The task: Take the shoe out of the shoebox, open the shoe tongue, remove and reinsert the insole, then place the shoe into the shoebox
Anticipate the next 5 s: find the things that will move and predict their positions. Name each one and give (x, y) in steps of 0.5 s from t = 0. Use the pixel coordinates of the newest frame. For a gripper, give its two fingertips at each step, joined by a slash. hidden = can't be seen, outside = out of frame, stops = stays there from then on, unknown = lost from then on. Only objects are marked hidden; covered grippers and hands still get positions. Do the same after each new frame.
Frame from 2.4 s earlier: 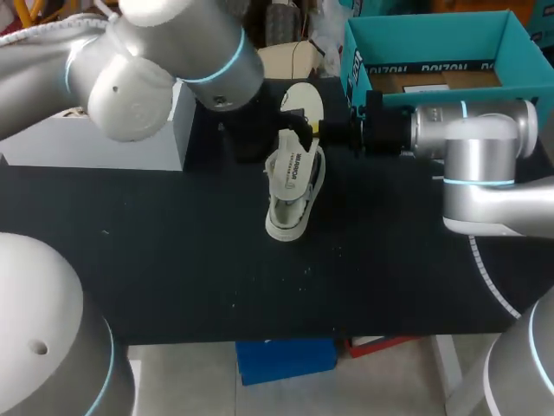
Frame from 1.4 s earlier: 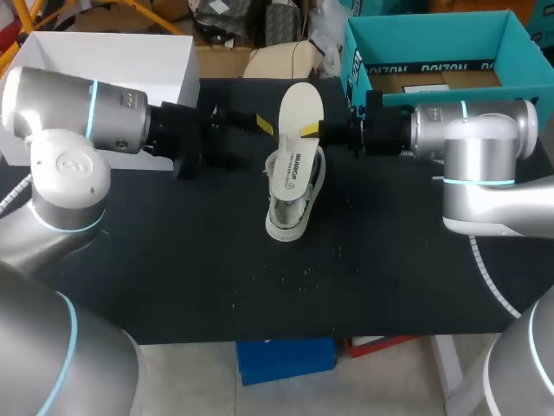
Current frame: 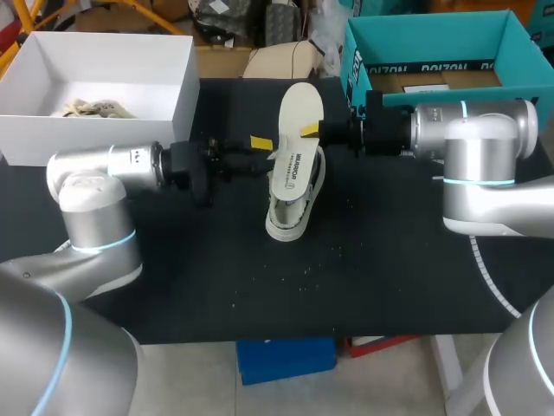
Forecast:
white insole: (297, 141) (297, 141) (297, 141) (299, 143) (291, 163) (274, 194) (269, 197) (267, 205) (261, 216) (263, 216) (273, 208)
robot's left gripper: (271, 147)/(275, 164) (283, 145)/(283, 156) (294, 145)/(294, 153) (300, 151)/(300, 153) (294, 165)/(293, 167) (275, 198)/(275, 200) (268, 204)/(267, 205) (268, 204)/(267, 205) (264, 225)/(263, 226) (265, 216)/(263, 218) (274, 210)/(273, 211)
robot's right gripper: (300, 133)/(300, 134) (300, 133)/(300, 134) (300, 133)/(300, 134) (300, 132)/(301, 136) (311, 130)/(326, 147) (337, 138)/(359, 147) (343, 137)/(366, 146) (356, 171)/(384, 161) (375, 189)/(406, 175) stops

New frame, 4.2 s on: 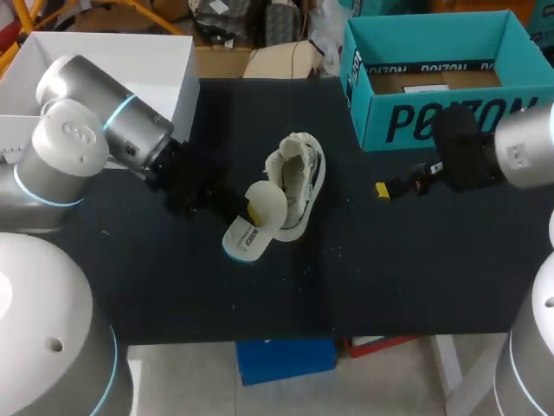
white insole: (256, 221) (267, 213) (277, 204) (286, 195) (292, 187) (292, 190) (294, 187) (295, 186) (295, 182) (295, 178) (295, 178)
robot's left gripper: (258, 225)/(256, 226) (270, 217)/(268, 219) (281, 204)/(279, 205) (289, 191)/(287, 193) (299, 182)/(294, 186) (299, 186)/(286, 195) (291, 196)/(289, 198) (293, 200)/(290, 202) (292, 193)/(290, 195) (291, 188)/(289, 190) (303, 179)/(292, 190)

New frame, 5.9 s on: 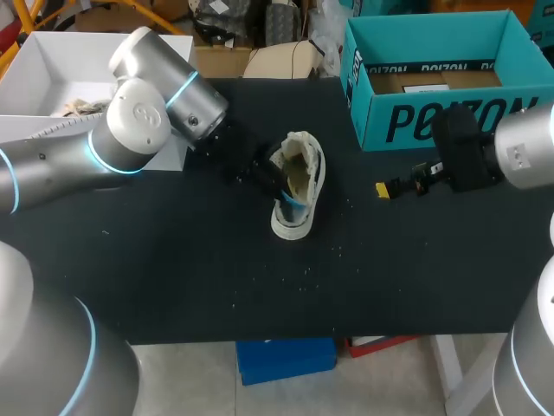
robot's left gripper: (294, 197)/(291, 199) (303, 211)/(294, 217) (297, 189)/(284, 197) (281, 201)/(278, 202) (283, 205)/(280, 205) (293, 219)/(293, 219) (294, 217)/(294, 217) (297, 209)/(297, 209) (292, 220)/(292, 220) (307, 204)/(307, 204) (298, 143)/(298, 143)

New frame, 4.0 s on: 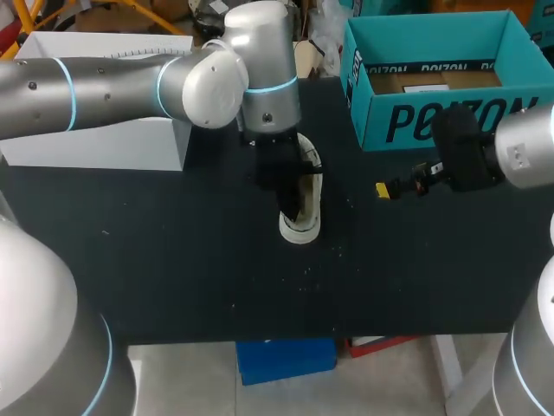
robot's left gripper: (292, 220)/(292, 220) (307, 204)/(307, 204) (298, 143)/(298, 143) (298, 132)/(298, 132) (300, 156)/(300, 156) (303, 157)/(303, 157) (282, 160)/(282, 160) (291, 172)/(291, 172) (282, 186)/(282, 186) (274, 163)/(245, 175) (278, 162)/(237, 178)

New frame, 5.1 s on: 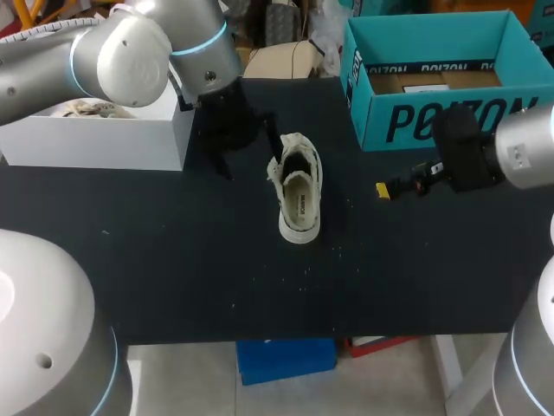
white canvas shoe: (298, 187) (298, 187) (298, 187) (298, 187) (298, 187) (298, 187) (297, 187) (293, 184) (309, 142) (270, 83) (190, 63)
white insole: (299, 187) (299, 187) (299, 187) (299, 187) (299, 187) (299, 187) (298, 187) (295, 185) (311, 145) (274, 85) hidden
robot's left gripper: (278, 162)/(237, 178) (278, 162)/(237, 178) (278, 162)/(237, 179) (274, 162)/(238, 173) (280, 176)/(251, 185) (282, 180)/(263, 185) (286, 182)/(273, 186) (279, 187)/(277, 187) (290, 139)/(288, 139) (255, 86)/(254, 88) (181, 71)/(180, 73)

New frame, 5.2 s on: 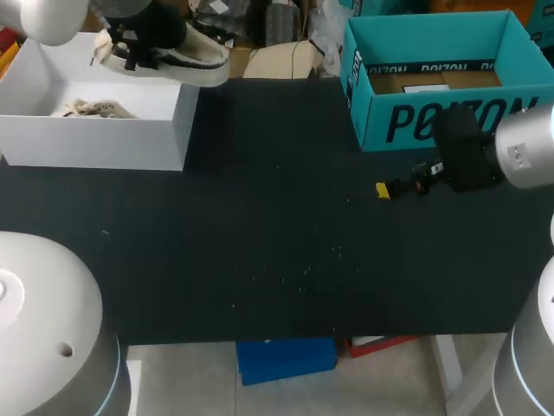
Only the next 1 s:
white canvas shoe: (163, 56) (126, 53) (111, 59)
robot's left gripper: (155, 64)/(155, 66) (104, 60)/(104, 62) (106, 69)/(106, 71)

